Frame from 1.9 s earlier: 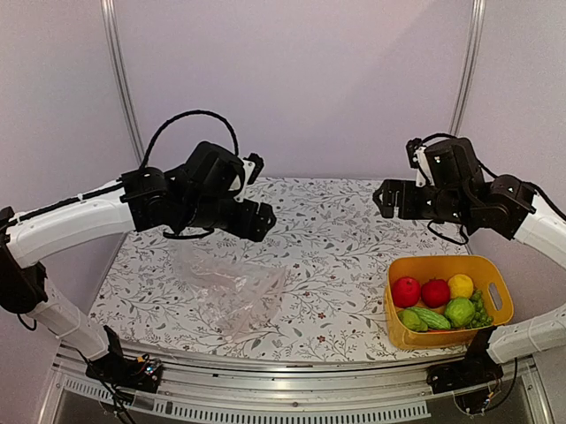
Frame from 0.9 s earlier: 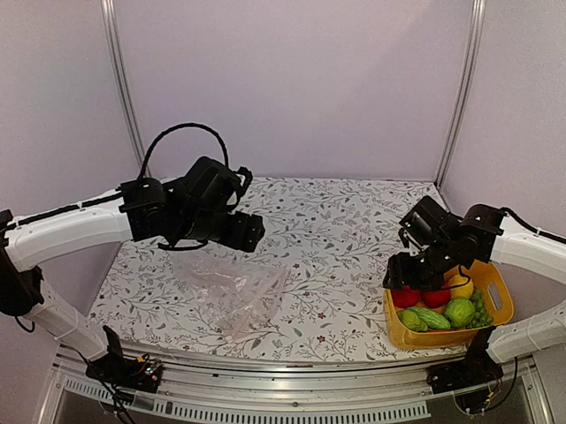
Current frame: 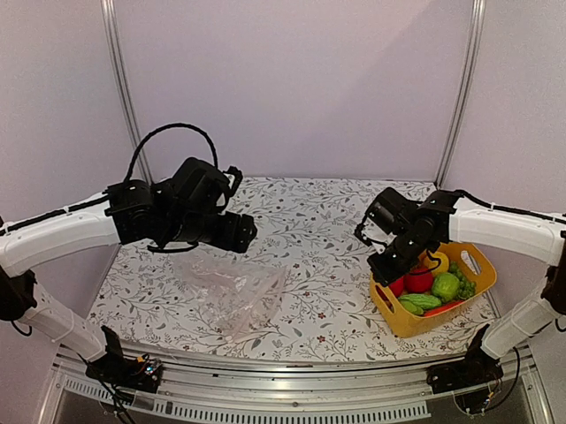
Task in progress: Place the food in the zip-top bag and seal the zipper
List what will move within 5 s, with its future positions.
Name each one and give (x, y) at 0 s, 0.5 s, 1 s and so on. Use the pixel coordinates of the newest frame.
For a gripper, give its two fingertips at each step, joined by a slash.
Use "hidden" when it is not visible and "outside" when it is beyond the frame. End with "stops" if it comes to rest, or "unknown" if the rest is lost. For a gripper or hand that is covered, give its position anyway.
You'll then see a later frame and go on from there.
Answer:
yellow plastic basket: (431, 288) (412, 264) (409, 261) (411, 258) (414, 249) (412, 245) stops
clear zip-top bag: (232, 289) (232, 289) (232, 289) (232, 289) (232, 289) (232, 289) (231, 289) (227, 290) (220, 292) (219, 286) (218, 269)
round green cabbage: (445, 286) (423, 258) (420, 254) (418, 251) (412, 239) (408, 236) hidden hidden (408, 236) stops
dark red round fruit: (418, 279) (399, 261) (396, 259) (397, 257) (397, 251) (393, 249) (392, 249) hidden hidden (392, 249) hidden
yellow lemon: (436, 263) (403, 241) (399, 238) (397, 237) (389, 233) (385, 229) hidden (384, 229) stops
bright red apple: (393, 284) (380, 273) (378, 273) (381, 273) (392, 271) (393, 270) (393, 269) (393, 269) hidden hidden hidden
bumpy green cucumber: (420, 301) (409, 280) (408, 277) (409, 274) (413, 264) (412, 261) (411, 261) (411, 261) hidden hidden hidden
orange carrot: (441, 310) (432, 281) (431, 276) (431, 271) (430, 255) (428, 252) (427, 251) hidden hidden hidden hidden
bunch of green grapes: (461, 282) (431, 249) (426, 245) (423, 241) (411, 228) (405, 226) hidden (404, 225) stops
green pear: (409, 310) (407, 294) (407, 291) (411, 288) (422, 277) (422, 274) (422, 274) (422, 274) (422, 274) hidden (422, 274)
robot's left gripper: (223, 224)/(256, 233) (228, 227)/(260, 239) (230, 223)/(263, 234) (214, 224)/(247, 232) (207, 239)/(240, 246) (183, 240)/(216, 237) (154, 250)/(180, 234) (168, 253)/(186, 240) (185, 241)/(185, 241) (193, 231)/(193, 231) (184, 213)/(186, 212)
robot's right gripper: (375, 279)/(375, 279) (379, 289)/(388, 273) (352, 231)/(377, 224) (374, 233)/(388, 236) (374, 234)/(374, 234) (338, 236)/(355, 231) (282, 285)/(293, 269) (272, 300)/(280, 278) (259, 307)/(265, 282) (257, 304)/(263, 277) (265, 281)/(265, 281)

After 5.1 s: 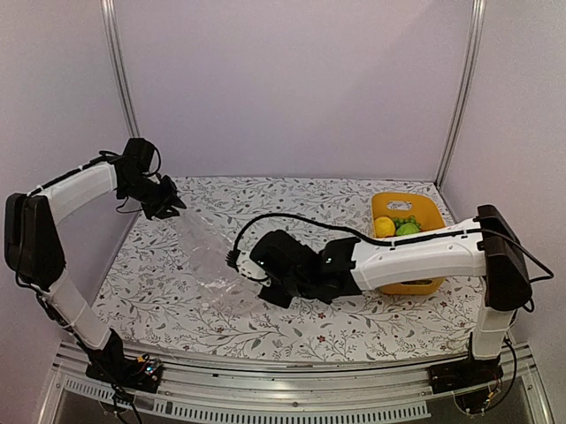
clear zip-top bag: (218, 267) (238, 284) (259, 229) (285, 221) (286, 212) (284, 212) (282, 209) (281, 201) (275, 204) (273, 211) (276, 214)
robot's left gripper: (178, 213)/(185, 206) (159, 174)/(178, 159) (160, 174)/(174, 165) (219, 200)/(237, 195) (267, 197)/(288, 193) (267, 201)/(278, 201) (269, 202)/(269, 202) (274, 191)/(274, 191) (273, 189)/(278, 189) (262, 192)/(273, 193) (263, 200)/(275, 201)
robot's right gripper: (265, 276)/(265, 276) (284, 246)/(284, 246) (309, 235)/(309, 235) (307, 241)/(307, 241) (301, 225)/(301, 225) (298, 226)/(298, 226) (291, 215)/(296, 220) (295, 180)/(307, 186) (302, 199)/(302, 199) (296, 210)/(296, 210) (295, 207)/(295, 207)

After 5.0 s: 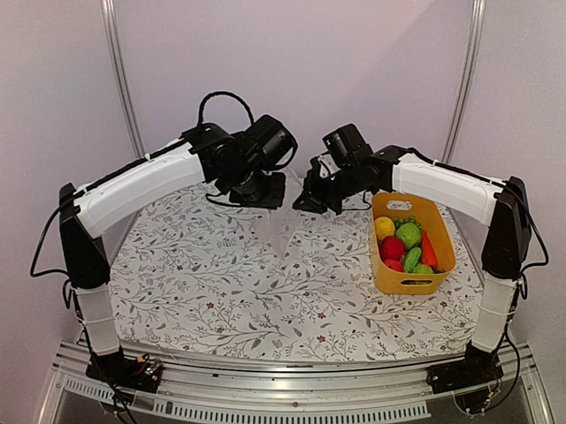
clear zip-top bag: (276, 214) (278, 213) (269, 208) (245, 211) (269, 229) (270, 229) (271, 225) (290, 223) (312, 213) (327, 207) (302, 217)
round green cabbage: (408, 236) (408, 236) (408, 236) (408, 236) (408, 236) (409, 236) (409, 237) (403, 206) (354, 170) (321, 186) (296, 227)
robot's left gripper: (263, 200)/(275, 201) (266, 202)/(266, 202) (249, 195)/(249, 195) (235, 196)/(235, 196) (274, 225)/(274, 225) (275, 223)/(275, 223) (277, 219)/(277, 219) (294, 213)/(294, 213) (314, 200)/(314, 200) (308, 184)/(309, 184) (301, 199)/(301, 199)
robot's right gripper: (295, 207)/(295, 207) (295, 204)/(295, 204) (304, 176)/(320, 186) (396, 201)/(412, 207) (399, 217)/(419, 220) (400, 229)/(422, 232) (403, 225)/(418, 228) (399, 193)/(414, 197) (349, 150)/(361, 159) (322, 169)/(335, 175) (308, 194)/(332, 200)

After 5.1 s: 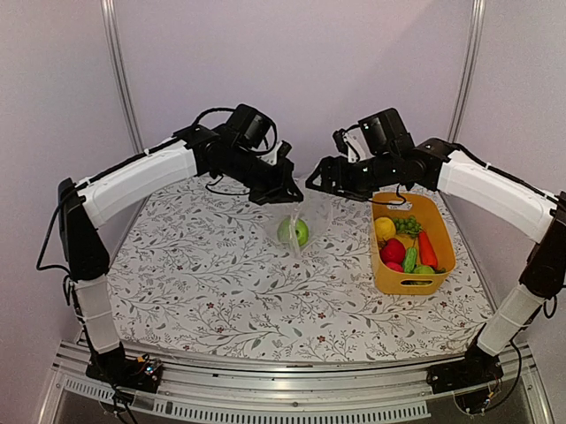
clear zip-top bag: (299, 218) (298, 214) (296, 211) (295, 203) (292, 201) (285, 194) (282, 205) (287, 206) (278, 201) (263, 195) (274, 212)
round green cabbage: (293, 232) (288, 231) (285, 230) (289, 230) (289, 230) (279, 230) (273, 239) (276, 243) (271, 238) (259, 232) (249, 240)
dark red round fruit: (392, 251) (392, 251) (392, 251) (392, 251) (392, 251) (392, 251) (392, 251) (392, 251) (396, 241) (398, 215) (372, 183)
robot's left gripper: (301, 199)/(301, 199) (299, 197)/(299, 197) (280, 191)/(295, 187) (273, 201)/(289, 201) (272, 197)/(272, 197) (269, 183)/(269, 183) (266, 191)/(266, 191) (275, 191)/(275, 191) (271, 190)/(271, 190) (245, 176)/(245, 176) (288, 200)/(288, 200)
robot's right gripper: (306, 185)/(331, 192) (312, 187)/(335, 189) (316, 206)/(316, 206) (309, 197)/(309, 197) (305, 194)/(305, 194) (338, 160)/(357, 169) (385, 221)/(408, 229) (381, 240)/(405, 245) (383, 245)/(401, 249) (393, 199)/(411, 204) (367, 168)/(383, 175)

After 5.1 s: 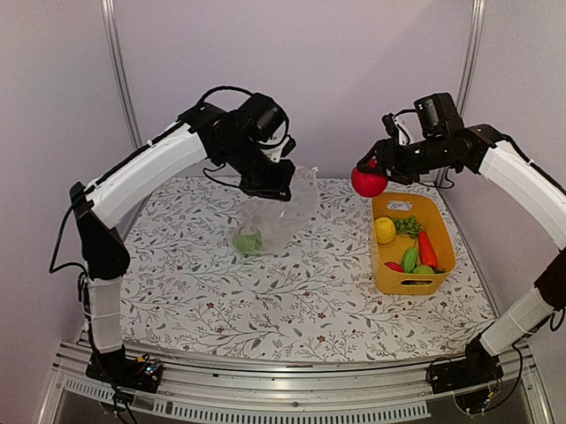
clear zip-top bag: (275, 215) (288, 214) (296, 211) (292, 208) (275, 203) (271, 206) (273, 207) (274, 207) (276, 207) (279, 209) (284, 212)
round green cabbage: (248, 241) (266, 244) (277, 245) (275, 246) (261, 246) (254, 248) (258, 249) stops
dark red round fruit: (369, 179) (325, 172) (309, 201) (292, 236) (275, 234) (269, 237) (273, 238) (273, 238) (274, 239) stops
yellow lemon: (384, 231) (384, 231) (384, 231) (384, 231) (384, 231) (384, 231) (384, 231) (385, 232) (386, 217) (363, 169) (317, 155)
robot's left gripper: (289, 199)/(289, 199) (299, 191)/(299, 191) (297, 185)/(297, 185) (294, 186)/(294, 186) (262, 174)/(262, 174) (263, 176)/(263, 176) (264, 179)/(264, 179) (264, 179)/(264, 179) (266, 180)/(266, 180) (275, 181)/(275, 181) (281, 185)/(281, 185)
robot's right gripper: (359, 167)/(375, 174) (316, 159)/(330, 167) (306, 166)/(324, 174) (302, 155)/(326, 164) (381, 150)/(404, 159) (385, 198)/(405, 205) (375, 214)/(398, 219) (375, 227)/(395, 231) (385, 218)/(405, 222) (356, 156)/(374, 164) (302, 154)/(318, 162)

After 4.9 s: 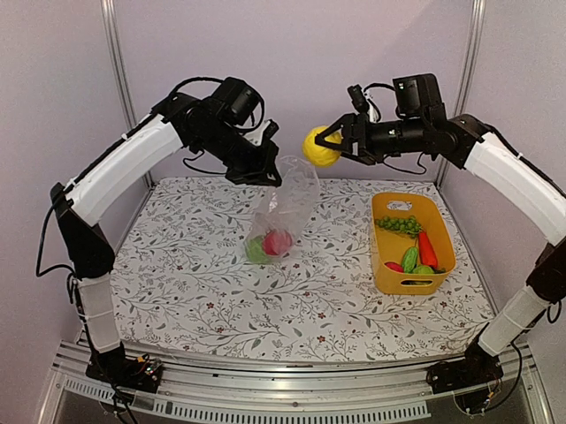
clear zip-top bag: (284, 211) (285, 213) (285, 214) (285, 214) (304, 197) (291, 206) (293, 210) stops
round green cabbage: (260, 249) (260, 250) (257, 249) (256, 248) (310, 241) (280, 254) stops
dark red round fruit: (277, 242) (278, 243) (276, 244) (276, 244) (317, 230) (294, 231) stops
yellow lemon: (322, 147) (303, 178) (293, 221) (291, 230) (300, 226) (282, 240) (289, 246) stops
bumpy green cucumber: (409, 261) (409, 261) (409, 261) (409, 261) (409, 261) (409, 261) (409, 261) (409, 261) (409, 261) (409, 261) (405, 248)
robot's right gripper: (317, 142)/(332, 151) (295, 174)/(315, 180) (301, 167)/(328, 174) (316, 194)/(330, 197) (317, 175)/(317, 175) (313, 176)/(315, 177) (317, 170)/(336, 177) (397, 223)/(415, 229) (406, 241)/(422, 246) (407, 251)/(420, 255) (402, 226)/(410, 230)

